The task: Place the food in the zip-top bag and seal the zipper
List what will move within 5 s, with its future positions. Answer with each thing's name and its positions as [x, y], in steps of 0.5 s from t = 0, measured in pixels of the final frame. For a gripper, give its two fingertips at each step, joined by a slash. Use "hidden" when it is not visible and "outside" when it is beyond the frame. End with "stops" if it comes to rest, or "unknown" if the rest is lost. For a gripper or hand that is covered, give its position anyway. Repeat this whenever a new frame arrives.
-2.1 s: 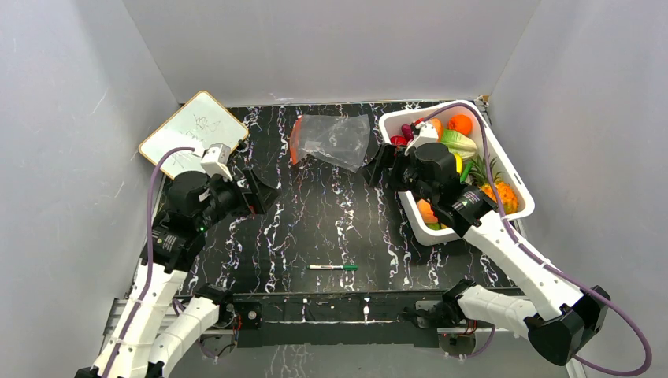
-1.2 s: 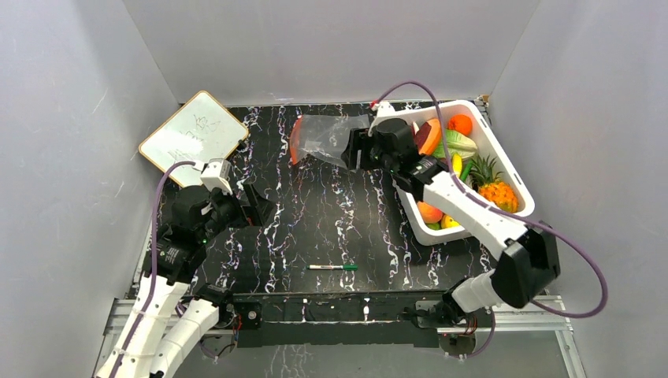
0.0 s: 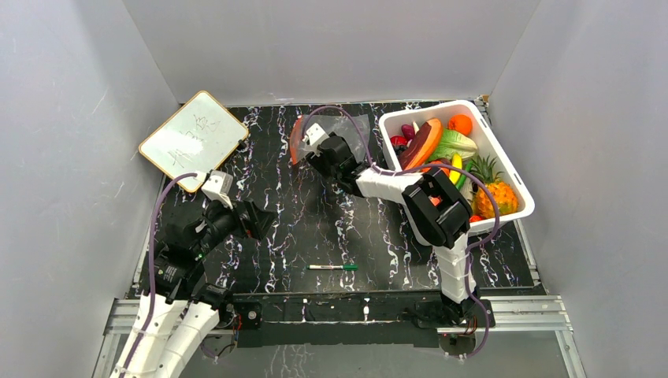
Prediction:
clear zip-top bag with orange zipper: [331, 141] [331, 142] [310, 157] [309, 172] [308, 187] [308, 202] [304, 205] [310, 200] [301, 198] [292, 195] [283, 193]
robot's left gripper: [251, 204]/[276, 212] [256, 207]/[280, 217] [264, 201]/[284, 209] [259, 195]/[279, 205] [269, 199]/[286, 216] [275, 207]/[289, 227] [279, 214]/[279, 214] [274, 206]/[274, 206] [271, 205]/[271, 205] [272, 197]/[272, 197] [262, 189]/[262, 189]
robot's right gripper: [323, 160]/[334, 150] [331, 154]/[331, 154] [332, 143]/[332, 143] [336, 164]/[336, 164] [333, 182]/[333, 182] [327, 179]/[327, 179] [326, 178]/[326, 178] [324, 170]/[339, 167] [328, 167]/[344, 168] [287, 198]/[304, 195] [298, 186]/[307, 184]

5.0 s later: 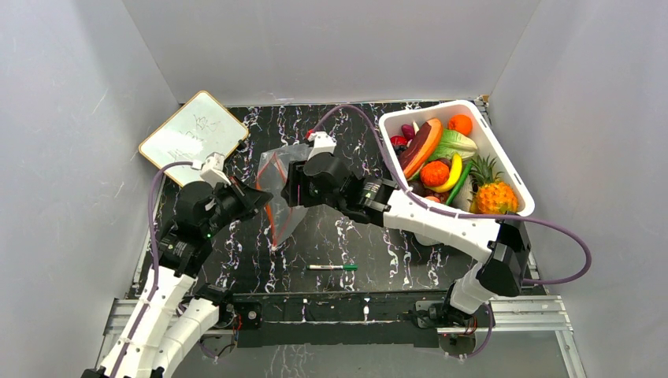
clear zip-top bag with orange zipper: [284, 192] [275, 197] [271, 200] [273, 200] [273, 200] [273, 200] [273, 200] [274, 200] [276, 199] [277, 197] [272, 155]
orange and dark red meat slab: [421, 145] [421, 145] [421, 145] [421, 146] [421, 148] [420, 148] [420, 148] [421, 145] [426, 131] [393, 126] [356, 156]
robot's left gripper: [271, 194]/[271, 194] [249, 188]/[249, 188] [259, 203]/[259, 203] [263, 203]/[263, 203] [263, 203]/[263, 203] [263, 203]/[263, 203] [264, 203]/[264, 203] [264, 202]/[264, 202] [264, 203]/[264, 203] [266, 203]/[266, 203] [262, 186]/[262, 186]
robot's right gripper: [283, 193]/[297, 190] [304, 188]/[312, 187] [286, 204]/[300, 196] [318, 174]/[334, 169] [395, 145]/[411, 149] [431, 130]/[444, 140] [431, 134]/[440, 144] [427, 136]/[431, 139] [435, 125]/[439, 128] [420, 110]/[426, 111] [367, 133]/[372, 133]

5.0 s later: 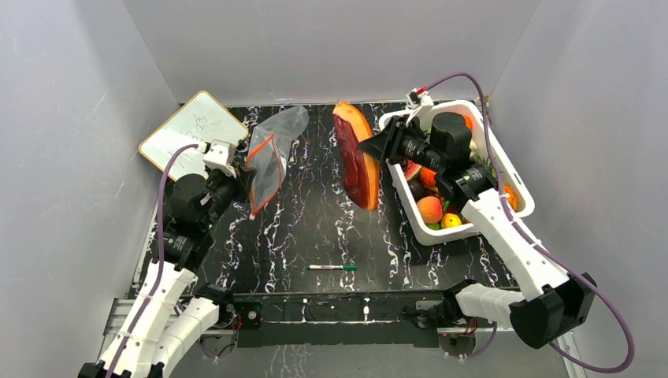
clear zip-top bag with orange zipper: [272, 155] [275, 166] [279, 183] [275, 189] [277, 197] [278, 199] [273, 193] [270, 183] [271, 188] [278, 210] [283, 208]
orange and dark red meat slab: [356, 156] [333, 202] [313, 237] [310, 237] [305, 233] [299, 227] [295, 216] [295, 207] [293, 208] [291, 218] [294, 217]
robot's left gripper: [255, 169]/[255, 169] [262, 181]/[262, 181] [270, 187]/[270, 187] [276, 192]/[276, 192] [281, 200]/[281, 200] [287, 204]/[287, 204] [292, 210]/[292, 210] [295, 213]/[295, 213] [293, 201]/[293, 201] [289, 192]/[289, 192] [290, 189]/[290, 189]
robot's right gripper: [359, 144]/[363, 143] [329, 198]/[333, 197] [308, 224]/[311, 223] [308, 221]/[312, 221] [298, 219]/[303, 219] [293, 210]/[298, 211] [293, 199]/[298, 200] [296, 191]/[301, 191] [287, 196]/[298, 196] [312, 205]/[325, 204] [325, 213]/[336, 215]

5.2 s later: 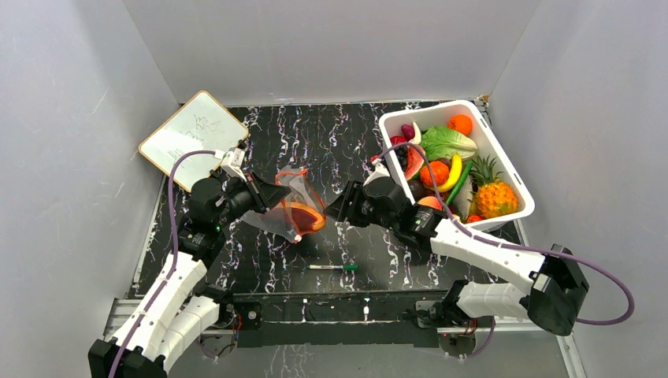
clear zip-top bag with orange zipper: [285, 207] [290, 199] [295, 189] [291, 178] [297, 178] [311, 173] [297, 172] [285, 186] [290, 195] stops
orange and dark red meat slab: [295, 217] [295, 212] [295, 206] [290, 197] [299, 197] [317, 198] [305, 199] [289, 207] [291, 211] stops
robot's left gripper: [290, 189]/[290, 189] [290, 190]/[290, 190] [289, 191]/[289, 191] [286, 177]/[286, 177] [287, 175]/[287, 175] [293, 176]/[293, 176] [287, 177]/[287, 177] [286, 171]/[286, 171] [284, 197]/[284, 197] [289, 202]/[289, 202] [287, 202]/[287, 202]
robot's right gripper: [325, 212]/[335, 214] [320, 216]/[323, 216] [317, 195]/[317, 195] [314, 178]/[314, 178] [319, 172]/[319, 172] [320, 171]/[320, 171] [306, 163]/[306, 163] [299, 172]/[299, 172] [305, 198]/[305, 198] [315, 195]/[329, 193] [353, 181]/[378, 181]

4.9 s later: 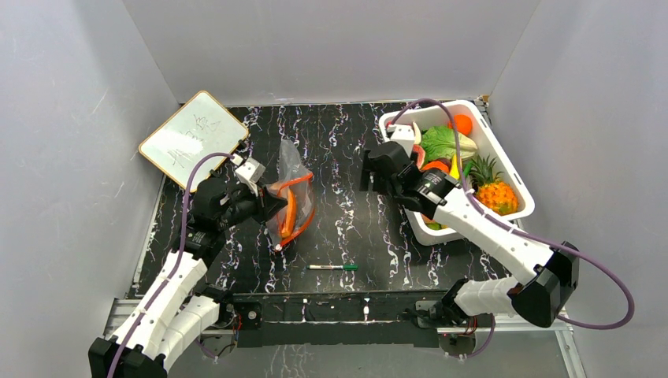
small orange pumpkin: [435, 173] [434, 174] [433, 175] [432, 174] [431, 173] [428, 169] [393, 171] [340, 180] [304, 198] [297, 194] [292, 190]
robot's left gripper: [287, 201]/[287, 201] [287, 202]/[287, 202] [286, 202]/[286, 202] [286, 202]/[286, 202] [286, 202]/[286, 202] [285, 200]/[285, 200] [288, 190]/[288, 190] [290, 179]/[290, 179] [292, 180]/[292, 180] [291, 180]/[291, 180] [286, 184]/[286, 184]
robot's right gripper: [365, 178]/[390, 180] [420, 153]/[446, 163] [427, 165]/[451, 179] [430, 166]/[445, 174] [431, 163]/[444, 170] [428, 159]/[440, 165] [389, 164]/[400, 168] [331, 178]/[342, 180] [306, 188]/[317, 189] [300, 184]/[316, 183] [302, 188]/[321, 183]

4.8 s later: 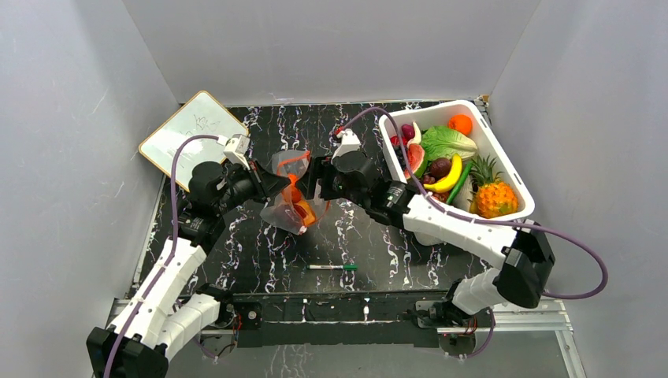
clear zip-top bag with orange zipper: [294, 193] [291, 200] stops
orange and dark red meat slab: [297, 210] [289, 217] [283, 220] [280, 221] [280, 221] [280, 221] [280, 221] [280, 221] [280, 221] [280, 221] [283, 215]
small orange pumpkin: [293, 191] [290, 187] [285, 182] stops
peach: hidden hidden hidden [429, 209] [429, 209] [429, 209] [429, 209] [430, 206] [433, 196] [420, 187] [396, 181]
robot's left gripper: [290, 180]/[290, 180] [283, 189]/[283, 189] [281, 199]/[281, 199] [280, 199]/[280, 199] [280, 200]/[280, 200] [280, 200]/[280, 200] [280, 200]/[280, 200] [280, 200]/[280, 200] [280, 200]/[280, 200] [280, 198]/[280, 198] [283, 186]/[283, 186]
robot's right gripper: [297, 184]/[316, 181] [309, 187]/[328, 180] [344, 177]/[362, 174] [393, 171]/[416, 176] [420, 183]/[444, 193] [424, 196]/[447, 208] [422, 197]/[439, 208] [430, 193]/[443, 200] [431, 180]/[445, 186] [414, 172]/[428, 176] [377, 171]/[389, 170]

